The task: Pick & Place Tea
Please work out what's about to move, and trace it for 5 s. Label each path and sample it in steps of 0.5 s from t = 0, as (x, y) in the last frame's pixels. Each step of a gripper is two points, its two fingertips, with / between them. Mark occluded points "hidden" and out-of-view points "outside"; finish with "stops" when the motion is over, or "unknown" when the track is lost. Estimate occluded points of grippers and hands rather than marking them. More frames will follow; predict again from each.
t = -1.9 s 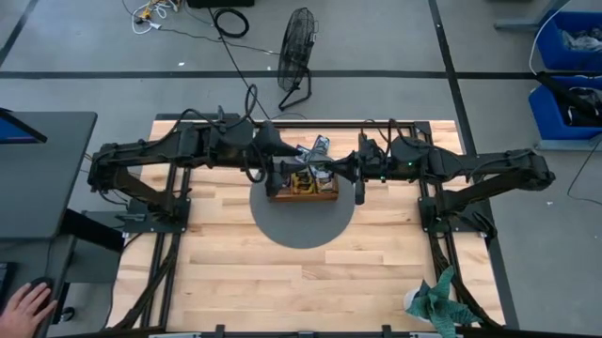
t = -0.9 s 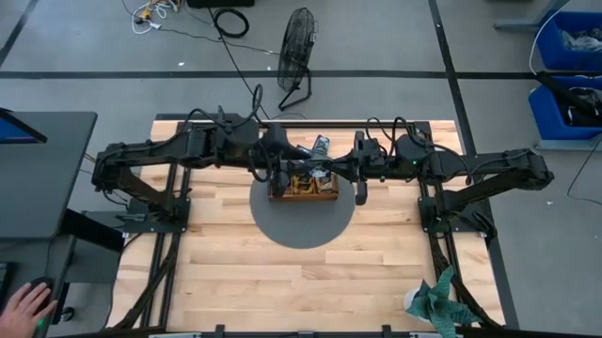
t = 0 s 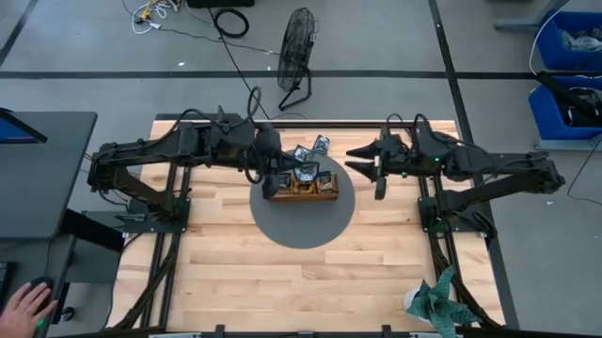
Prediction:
dark silvery tea packet: (307, 171) (302, 178) (297, 185) (285, 182) (277, 178) (280, 181) stops
robot's left gripper: (301, 163)/(301, 163) (312, 171)/(312, 171) (296, 177)/(296, 178) (276, 179)/(276, 179) (270, 172)/(270, 172) (276, 177)/(276, 177) (279, 180)/(279, 180) (279, 179)/(280, 182) (283, 166)/(285, 171) (277, 154)/(278, 158) (271, 149)/(271, 153)
robot's right gripper: (344, 163)/(346, 153) (353, 159)/(355, 149) (353, 161)/(355, 151) (353, 161)/(355, 151) (354, 158)/(357, 148) (355, 153)/(358, 144) (351, 155)/(354, 145) (351, 154)/(354, 145) (351, 152)/(355, 144) (335, 152)/(340, 147) (333, 143)/(338, 142)

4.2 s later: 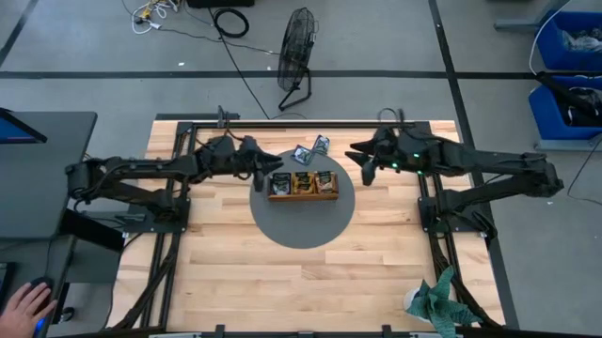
dark silvery tea packet: (321, 145) (321, 145) (321, 145) (321, 145) (321, 145) (321, 145) (321, 145) (321, 145) (319, 144) (322, 138) (321, 160)
robot's left gripper: (283, 159)/(284, 164) (273, 151)/(274, 155) (271, 149)/(271, 153) (270, 148)/(271, 151) (270, 146)/(271, 149) (270, 144)/(270, 148) (269, 142)/(270, 145) stops
robot's right gripper: (346, 152)/(350, 145) (332, 148)/(337, 144) (330, 142)/(335, 141) (328, 142)/(333, 143) (327, 138)/(332, 140) (321, 136)/(327, 139) (324, 129)/(331, 130) (324, 141)/(331, 142) (324, 141)/(327, 142) (327, 139)/(327, 139) (331, 143)/(331, 143)

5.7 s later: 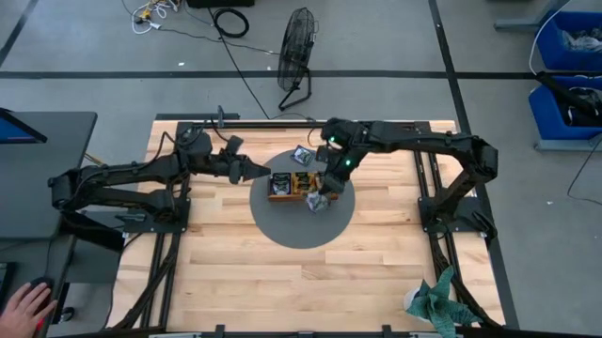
dark silvery tea packet: (318, 201) (301, 221) (302, 241) (301, 242) (300, 242) (300, 236) (300, 212) (292, 165) (284, 154) (284, 152) (290, 158)
robot's left gripper: (272, 171)/(271, 172) (274, 208)/(274, 209) (283, 227)/(283, 227) (288, 235)/(288, 235) (288, 236)/(288, 236) (287, 237)/(287, 237) (292, 211)/(292, 211) (280, 168)/(280, 169) (274, 160)/(274, 160) stops
robot's right gripper: (320, 193)/(320, 193) (304, 212)/(304, 212) (305, 231)/(305, 231) (305, 231)/(305, 231) (302, 231)/(302, 231) (300, 230)/(300, 229) (309, 201)/(310, 195) (316, 178)/(319, 171) (300, 177)/(302, 169) (294, 166)/(297, 158) (295, 160)/(295, 159)

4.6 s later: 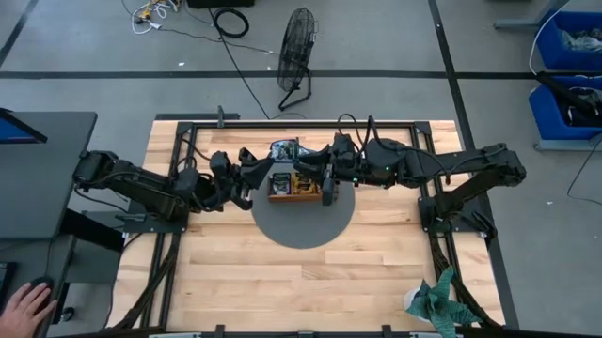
dark silvery tea packet: (284, 151) (291, 160) (298, 169) (312, 202) (313, 223) (309, 219) (304, 216) (301, 215) (301, 214) (300, 203) (293, 183)
robot's left gripper: (274, 159)/(274, 159) (275, 159)/(275, 159) (282, 164)/(282, 170) (292, 187)/(291, 192) (293, 195)/(293, 199) (296, 200)/(296, 204) (297, 201)/(297, 204) (302, 202)/(302, 206) (301, 204)/(301, 204) (298, 198)/(298, 198) (290, 175)/(290, 175)
robot's right gripper: (294, 165)/(297, 158) (295, 160)/(295, 159) (309, 171)/(309, 171) (328, 203)/(328, 203) (326, 220)/(326, 220) (319, 211)/(319, 211) (317, 214)/(317, 214) (314, 213)/(314, 213) (314, 210)/(314, 210) (317, 195)/(318, 188) (323, 168)/(326, 159)

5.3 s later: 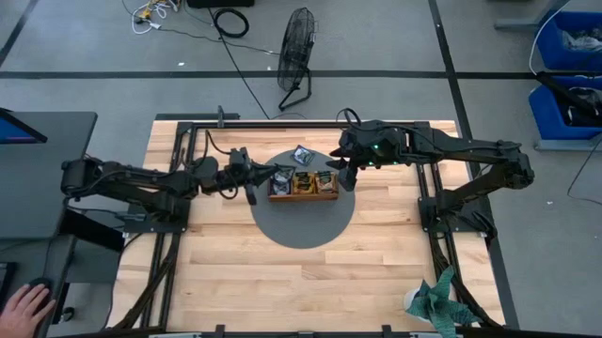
dark silvery tea packet: (284, 175) (271, 174) (275, 176) (281, 183) stops
robot's left gripper: (280, 169)/(280, 169) (266, 170)/(266, 170) (272, 170)/(272, 170) (282, 176)/(282, 176) (280, 178)/(280, 178) (278, 169)/(281, 177) (280, 167)/(282, 173) (285, 174)/(287, 180) (274, 188)/(274, 188) stops
robot's right gripper: (326, 163)/(330, 154) (330, 161)/(334, 153) (333, 156)/(337, 148) (333, 155)/(338, 147) (334, 154)/(338, 146) (334, 154)/(339, 146) (335, 152)/(339, 144) (335, 145)/(340, 138) stops

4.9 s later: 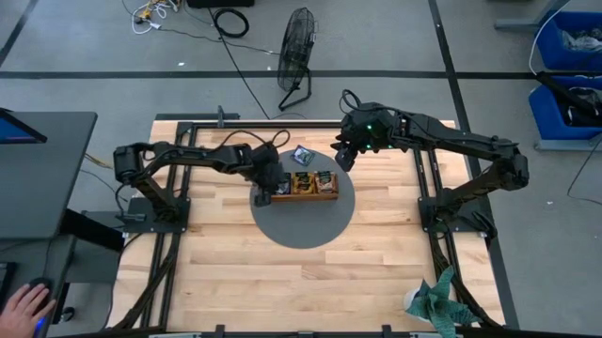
robot's left gripper: (278, 189)/(278, 190) (282, 188)/(282, 188) (292, 174)/(292, 175) (287, 146)/(288, 147) (285, 144)/(286, 145) (285, 144)/(286, 145) (283, 141)/(284, 141) (277, 131)/(278, 131) (286, 138)/(292, 136) (290, 149)/(297, 148) (286, 156)/(294, 156)
robot's right gripper: (331, 145)/(336, 138) (332, 144)/(336, 136) (323, 141)/(327, 134) (315, 153)/(318, 149) (313, 151)/(313, 151) (316, 148)/(316, 148) (318, 158)/(318, 158) (322, 150)/(322, 150) (326, 137)/(326, 137) (337, 131)/(337, 131) (337, 132)/(337, 132)

